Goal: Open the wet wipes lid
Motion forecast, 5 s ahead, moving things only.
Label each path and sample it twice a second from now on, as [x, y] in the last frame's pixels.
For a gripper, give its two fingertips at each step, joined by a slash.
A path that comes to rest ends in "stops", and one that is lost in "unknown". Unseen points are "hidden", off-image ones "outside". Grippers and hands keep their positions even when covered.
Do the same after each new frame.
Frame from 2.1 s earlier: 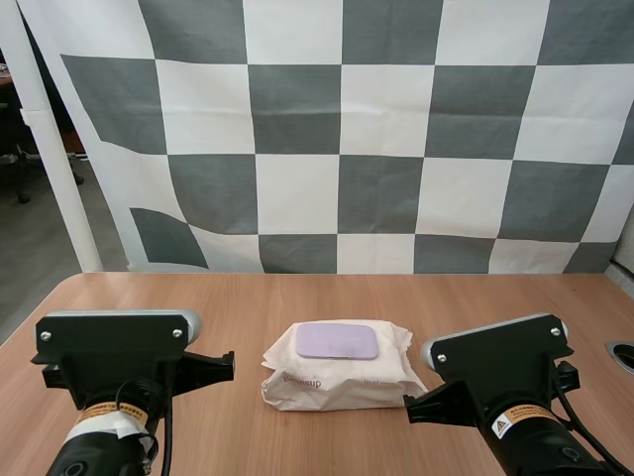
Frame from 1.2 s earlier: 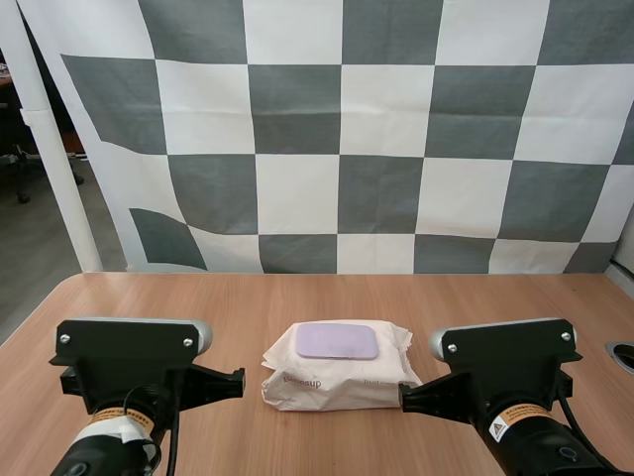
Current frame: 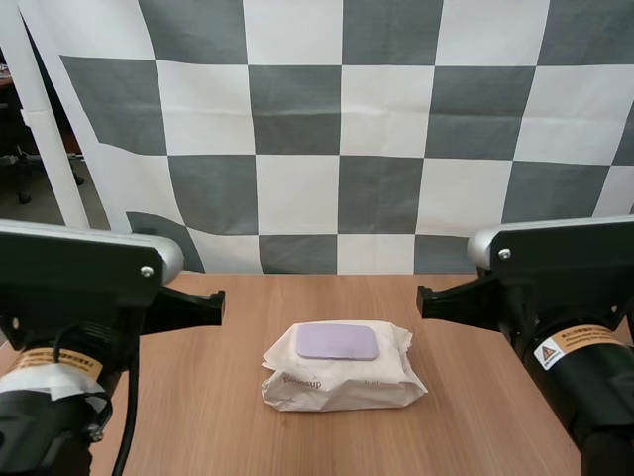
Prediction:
robot's left gripper: [143, 231]/[143, 231] [128, 204]/[131, 204] [103, 186]/[182, 198] [178, 257]/[235, 280] [216, 322]/[260, 353] [248, 344]/[285, 373] [279, 376]/[309, 407] [297, 388]/[299, 391] [307, 387]/[308, 389] stops
robot's right gripper: [487, 238]/[487, 238] [494, 218]/[494, 218] [450, 222]/[521, 205] [440, 207]/[502, 182] [419, 221]/[475, 194] [412, 227]/[466, 197] [411, 234]/[463, 203] [384, 281]/[428, 243] [364, 364]/[385, 310] [362, 380]/[377, 330] [351, 378]/[362, 329]

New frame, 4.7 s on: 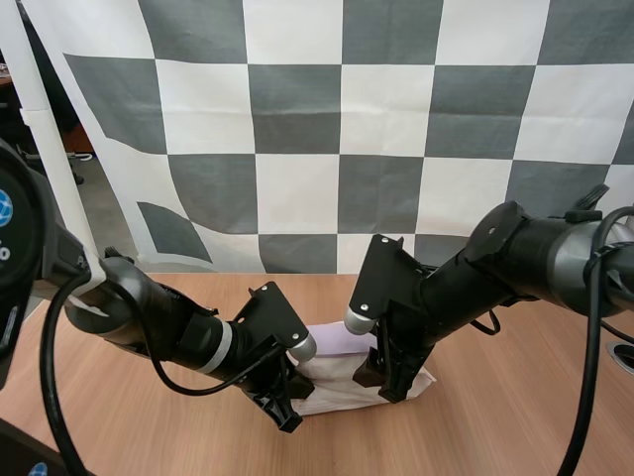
robot's right gripper: [362, 379]/[376, 332] [346, 373]/[356, 323] [358, 369]/[364, 320] [358, 339]/[361, 319] [353, 353]/[355, 335] [354, 350]/[356, 332] [354, 358]/[356, 340] [353, 355]/[356, 337] [352, 361]/[355, 344] [353, 351]/[353, 350] [354, 338]/[354, 338]

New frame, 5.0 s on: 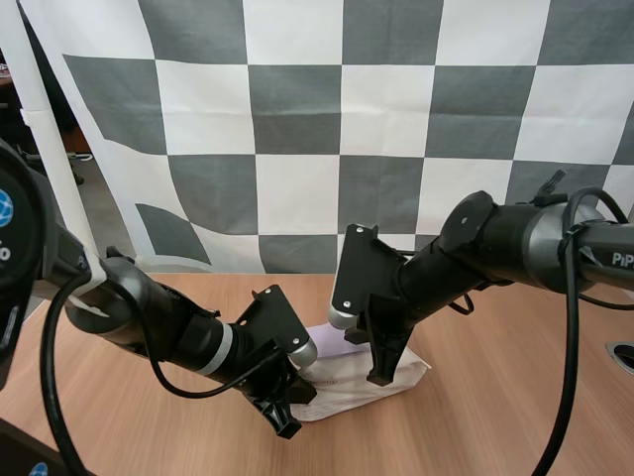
robot's right gripper: [354, 338]/[354, 338] [359, 374]/[363, 327] [353, 372]/[359, 327] [354, 359]/[356, 341] [351, 338]/[351, 336] [344, 298]/[344, 298] [342, 292]/[342, 292] [358, 349]/[358, 349] [357, 355]/[357, 355] [346, 317]/[346, 317] [337, 310]/[337, 310]

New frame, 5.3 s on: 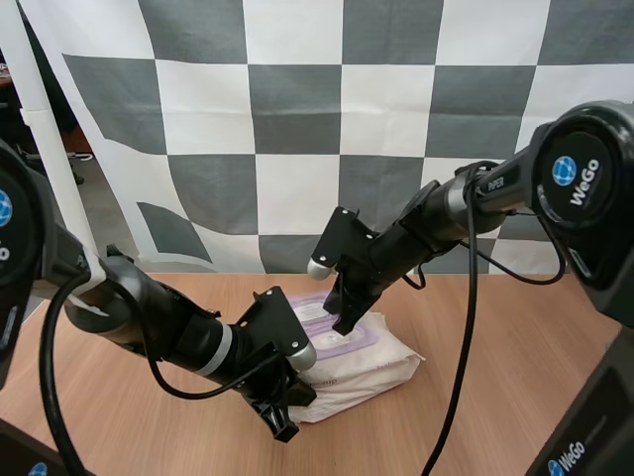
wet wipes pack with purple lid: [344, 360] [344, 361] [355, 341] stops
robot's left gripper: [310, 399]/[310, 400] [309, 399]/[310, 404] [306, 348]/[325, 388] [298, 261]/[322, 304] [295, 237]/[301, 245] [289, 210]/[289, 210] [230, 216]/[230, 216] [202, 268]/[203, 268] [157, 300]/[157, 300] [178, 309]/[178, 309] [199, 312]/[199, 312]
robot's right gripper: [332, 310]/[332, 310] [337, 293]/[337, 293] [376, 246]/[376, 246] [403, 220]/[403, 220] [430, 181]/[430, 181] [461, 190]/[461, 190] [488, 218]/[488, 218] [477, 276]/[477, 276] [471, 309]/[471, 309] [445, 339]/[445, 339] [430, 353]/[430, 353]

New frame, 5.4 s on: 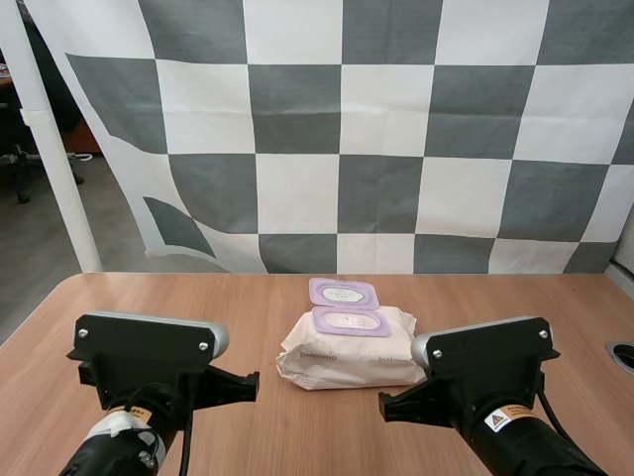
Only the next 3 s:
robot's left gripper: [201, 335]/[201, 335] [195, 337]/[196, 337] [179, 338]/[179, 338] [172, 336]/[173, 336] stops

